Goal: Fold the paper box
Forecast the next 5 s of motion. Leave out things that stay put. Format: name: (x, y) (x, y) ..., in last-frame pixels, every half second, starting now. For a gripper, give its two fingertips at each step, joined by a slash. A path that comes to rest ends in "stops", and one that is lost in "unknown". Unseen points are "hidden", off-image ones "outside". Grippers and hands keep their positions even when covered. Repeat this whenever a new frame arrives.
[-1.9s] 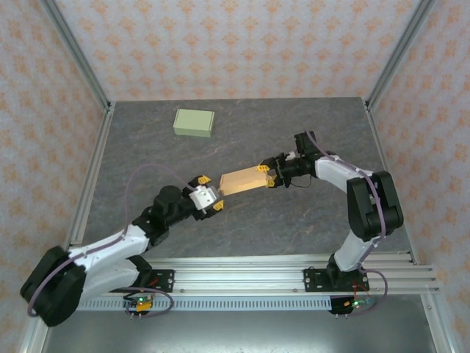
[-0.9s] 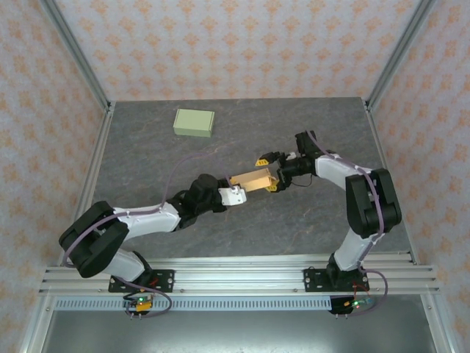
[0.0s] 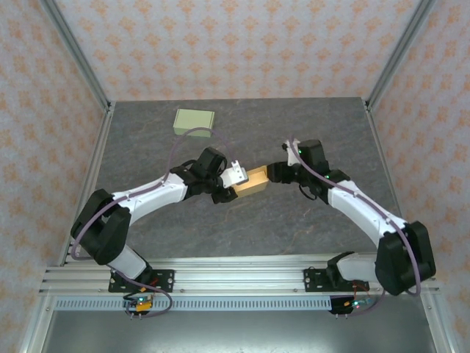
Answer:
orange paper box: (248, 183) (248, 183) (249, 184) (250, 183) (252, 182) (253, 183) (253, 183) (254, 184) (257, 186) (255, 193) (249, 191)
robot's right gripper: (269, 169)/(282, 167) (264, 165)/(270, 163) (265, 166)/(271, 164) (268, 169)/(279, 167) (276, 169)/(286, 168) (267, 171)/(275, 170) (267, 168)/(272, 167) (270, 181)/(279, 179) (285, 169)/(299, 165) (279, 183)/(290, 175) (275, 189)/(285, 179)

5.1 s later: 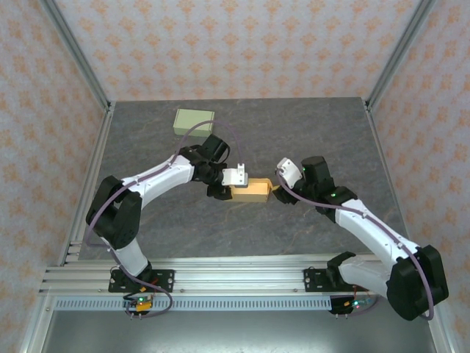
orange paper box: (248, 190) (248, 190) (247, 189) (247, 187) (248, 183) stops
robot's left gripper: (232, 186)/(231, 195) (232, 186)/(232, 195) (232, 186)/(232, 195) (233, 184)/(233, 193) (236, 180)/(237, 190) stops
robot's right gripper: (275, 188)/(284, 178) (269, 188)/(273, 183) (266, 189)/(271, 183) (264, 177)/(273, 174) (267, 180)/(273, 178) (268, 176)/(275, 174) (271, 171)/(273, 170) stops

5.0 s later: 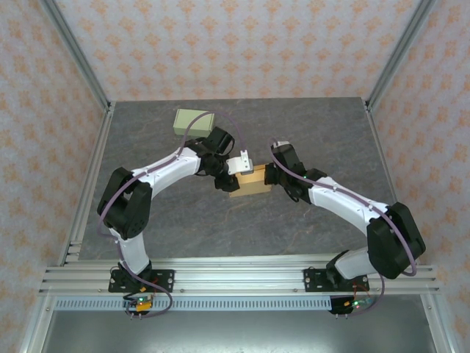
robot's left gripper: (237, 178)/(238, 187) (237, 178)/(238, 187) (237, 177)/(239, 186) (236, 175)/(239, 189) (214, 147)/(233, 168) (219, 170)/(234, 179) (229, 166)/(233, 169) (228, 166)/(232, 168) (231, 169)/(231, 169) stops

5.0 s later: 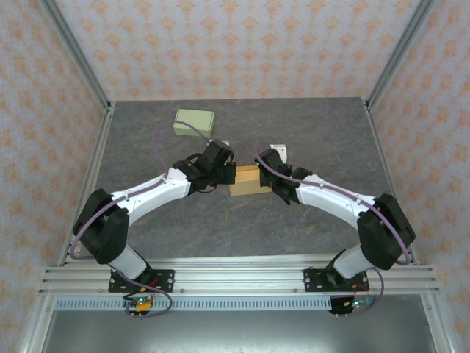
orange paper box: (250, 180) (250, 181) (251, 181) (253, 180) (253, 180) (252, 179) (250, 178) (252, 175) (253, 171) stops
robot's left gripper: (231, 172)/(231, 172) (231, 175)/(231, 175) (229, 176)/(229, 176) (230, 175)/(230, 175) (233, 170)/(233, 170) (235, 169)/(236, 169) (236, 169)/(236, 169) (227, 173)/(238, 175) (222, 165)/(242, 169) (219, 164)/(238, 165) (219, 166)/(236, 166)
robot's right gripper: (272, 171)/(273, 171) (272, 171)/(273, 171) (271, 171)/(272, 171) (272, 174)/(275, 174) (274, 174)/(284, 174) (280, 152)/(301, 167) (263, 155)/(266, 181) (259, 165)/(259, 177) (257, 162)/(257, 173) (257, 162)/(257, 173) (264, 159)/(268, 173)

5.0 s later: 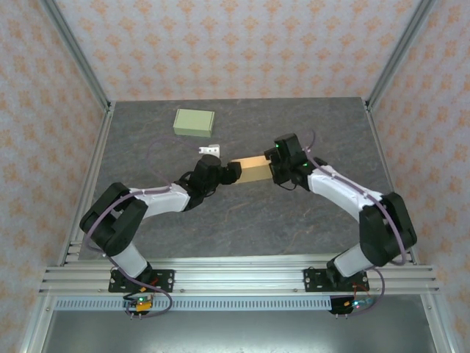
orange paper box: (251, 169) (252, 168) (253, 168) (253, 168) (256, 168) (258, 167) (256, 167) (253, 168) (251, 166) (241, 176) (236, 185)
robot's left gripper: (219, 166)/(236, 165) (220, 166)/(237, 165) (220, 166)/(237, 165) (221, 166)/(237, 165) (224, 163)/(241, 164) (229, 161)/(245, 164) (229, 162)/(245, 164) (221, 162)/(237, 162) (188, 158)/(208, 155) (149, 159)/(175, 150) (130, 165)/(159, 158)
robot's right gripper: (268, 156)/(273, 171) (272, 161)/(280, 175) (278, 153)/(289, 169) (273, 154)/(289, 170) (276, 158)/(300, 145) (263, 173)/(268, 148) (260, 171)/(260, 156) (260, 176)/(261, 166) (257, 174)/(259, 165) (242, 192)/(243, 170) (235, 194)/(238, 165)

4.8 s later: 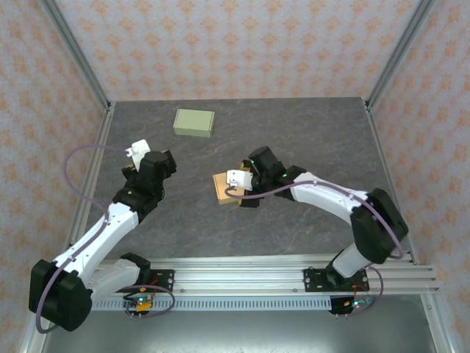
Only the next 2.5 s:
robot's left gripper: (135, 165)/(162, 154) (131, 160)/(161, 156) (142, 158)/(170, 158) (139, 163)/(166, 161) stops
robot's right gripper: (241, 199)/(242, 172) (246, 159)/(266, 132) (325, 146)/(355, 151) (320, 173)/(346, 178) (322, 160)/(346, 167) (318, 161)/(342, 167)

